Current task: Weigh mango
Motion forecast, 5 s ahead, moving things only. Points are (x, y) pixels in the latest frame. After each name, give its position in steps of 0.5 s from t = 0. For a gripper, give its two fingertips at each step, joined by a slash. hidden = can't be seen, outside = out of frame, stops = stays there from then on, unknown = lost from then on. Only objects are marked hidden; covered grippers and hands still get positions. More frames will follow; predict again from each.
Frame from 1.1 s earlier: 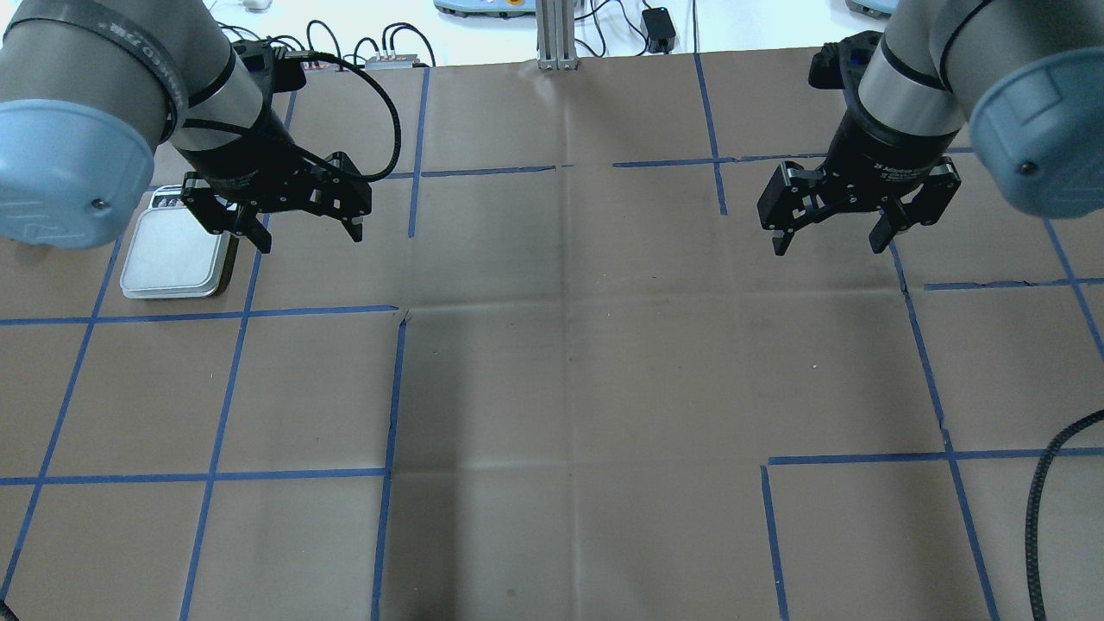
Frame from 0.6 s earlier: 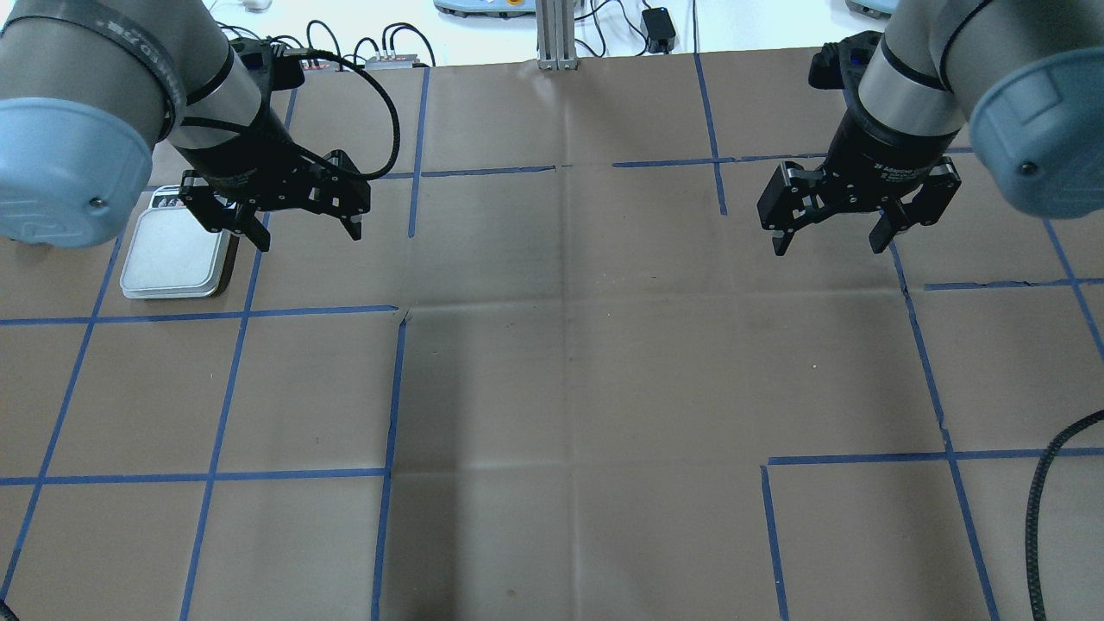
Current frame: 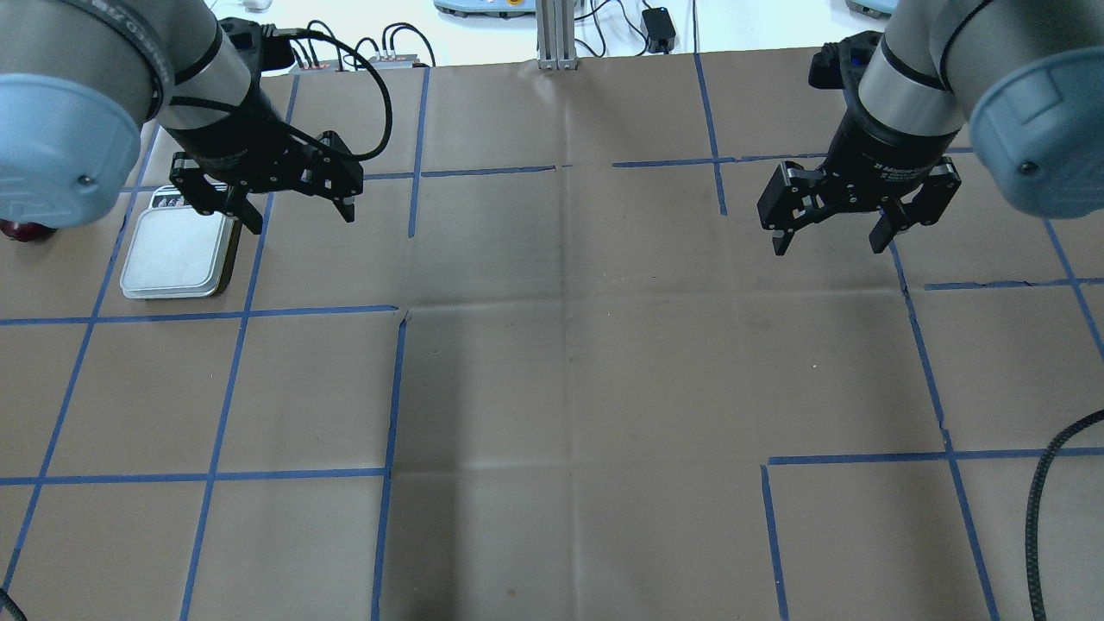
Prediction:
red mango: (33, 207) (33, 207) (33, 207) (33, 207) (33, 207) (33, 207) (33, 207) (27, 204) (8, 186) (8, 184) (20, 194)
robot's left gripper: (252, 205)/(334, 192) (125, 151)/(203, 138) outside/(36, 132) outside outside/(25, 169) (14, 177)/(56, 185) (25, 194)/(65, 200) (31, 199)/(59, 203) outside/(21, 182) outside/(6, 176) (7, 195)/(39, 187)

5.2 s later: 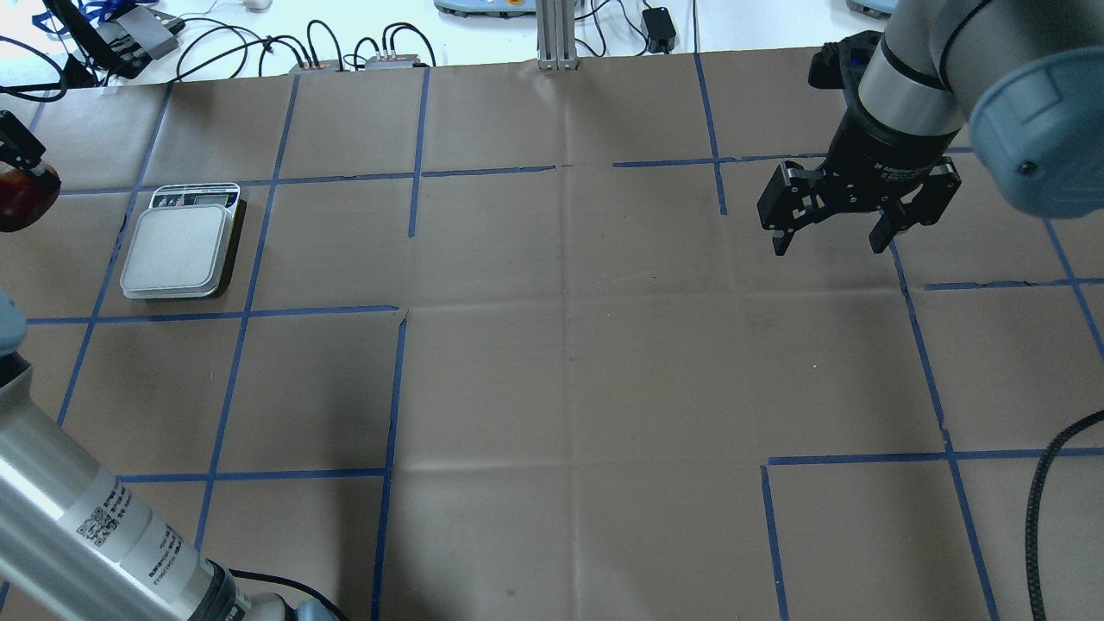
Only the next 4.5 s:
red mango: (24, 197) (74, 213) (123, 230) (150, 233) (153, 223) stops
robot's left gripper: (25, 198)/(59, 190) (102, 228)/(140, 221) (139, 229)/(177, 223) (153, 218)/(190, 213) (122, 188)/(180, 182) (79, 177)/(146, 165) (148, 170)/(223, 150) (247, 194)/(329, 176) (263, 226)/(346, 208) (278, 232)/(361, 224)

